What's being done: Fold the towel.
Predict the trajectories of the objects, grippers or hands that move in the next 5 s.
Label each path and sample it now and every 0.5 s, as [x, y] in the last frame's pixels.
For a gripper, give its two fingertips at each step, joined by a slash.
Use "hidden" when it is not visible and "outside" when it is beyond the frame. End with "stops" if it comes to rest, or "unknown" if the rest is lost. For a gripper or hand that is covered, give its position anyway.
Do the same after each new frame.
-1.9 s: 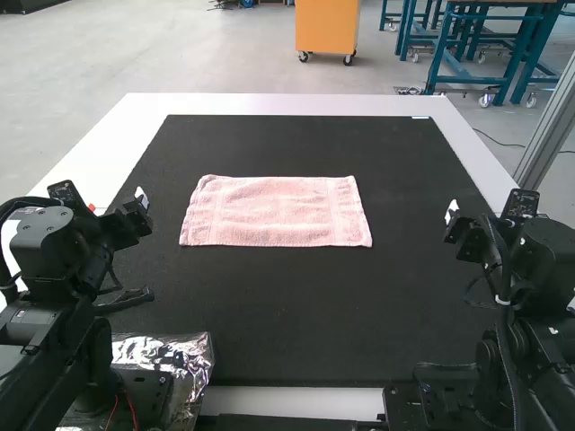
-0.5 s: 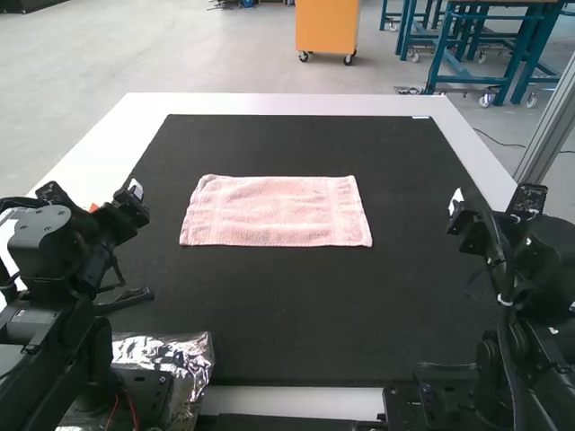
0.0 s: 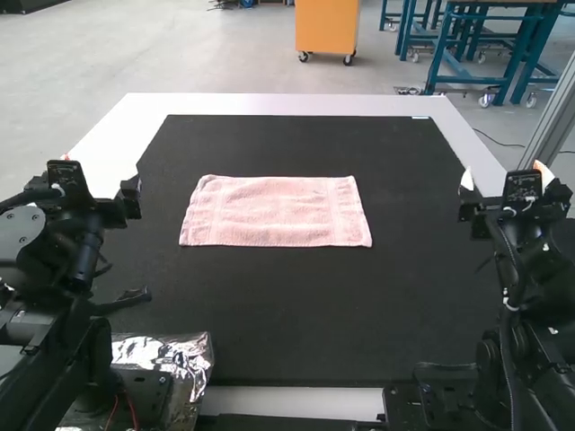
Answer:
robot's left gripper: [76, 165]/[133, 163] [67, 108]/[129, 116] [138, 165]/[180, 169] [155, 195]/[191, 194] [163, 185]/[197, 183] [166, 189]/[199, 187] [171, 187]/[204, 186] [179, 191]/[210, 191] [205, 191]/[205, 191] [200, 181]/[201, 181] [191, 176]/[192, 176]
robot's right gripper: [472, 171]/[534, 162] [469, 109]/[531, 98] [398, 185]/[436, 179] [357, 183]/[390, 174] [348, 191]/[379, 183] [342, 189]/[371, 182] [341, 191]/[369, 184] [340, 192]/[369, 185] [350, 189]/[350, 189] [353, 183]/[353, 183] [356, 176]/[357, 176]

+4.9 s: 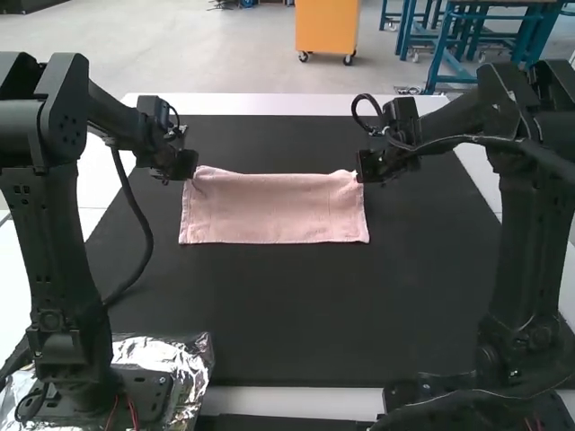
pink towel: [274, 207] [273, 211] [272, 224] [272, 226] [272, 228] [272, 228] [273, 227] [272, 226] [268, 222] [254, 223] [243, 224]
robot's left gripper: [193, 175]/[193, 175] [186, 183]/[186, 183] [183, 211]/[183, 211] [165, 231]/[192, 232] [156, 205]/[193, 206] [156, 205]/[194, 203] [157, 205]/[194, 203] [157, 200]/[194, 198] [146, 190]/[184, 187] [111, 191]/[151, 186] [106, 198]/[147, 194]
robot's right gripper: [356, 172]/[356, 172] [361, 183]/[361, 183] [363, 215]/[363, 215] [356, 231]/[378, 228] [353, 220]/[383, 216] [350, 214]/[379, 211] [347, 220]/[367, 217] [370, 204]/[370, 204] [312, 185]/[312, 185] [257, 198]/[257, 198] [227, 206]/[227, 206]

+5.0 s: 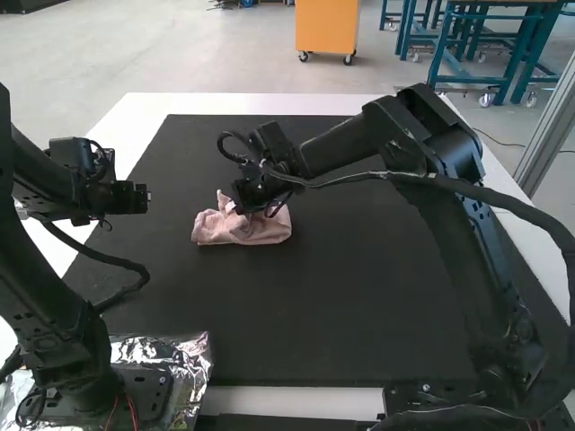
robot's left gripper: [106, 198]/[147, 194] [107, 197]/[148, 194] [108, 204]/[149, 201] [112, 196]/[153, 194] [112, 196]/[153, 194] [116, 196]/[156, 194] [112, 187]/[154, 185] [125, 136]/[167, 135] [132, 83]/[179, 83] [60, 21]/[124, 20] outside/[63, 40]
robot's right gripper: [227, 206]/[227, 206] [201, 213]/[223, 207] [193, 167]/[218, 162] [238, 177]/[238, 177] [240, 199]/[240, 199] [217, 221]/[217, 221] [216, 219]/[216, 219] [216, 105]/[246, 105] outside outside [552, 47]/outside

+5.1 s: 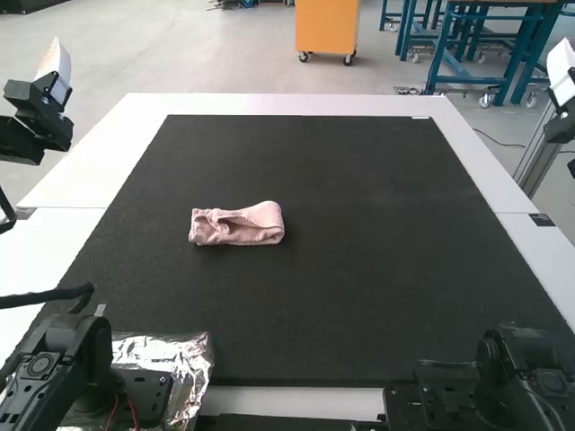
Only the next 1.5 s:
robot's left gripper: outside/[65, 43] [66, 102]/[131, 111] [83, 169]/[139, 167] [96, 199]/[145, 189]
robot's right gripper: [555, 45]/outside [485, 123]/[548, 124] [445, 162]/[500, 153] [442, 195]/[493, 192]

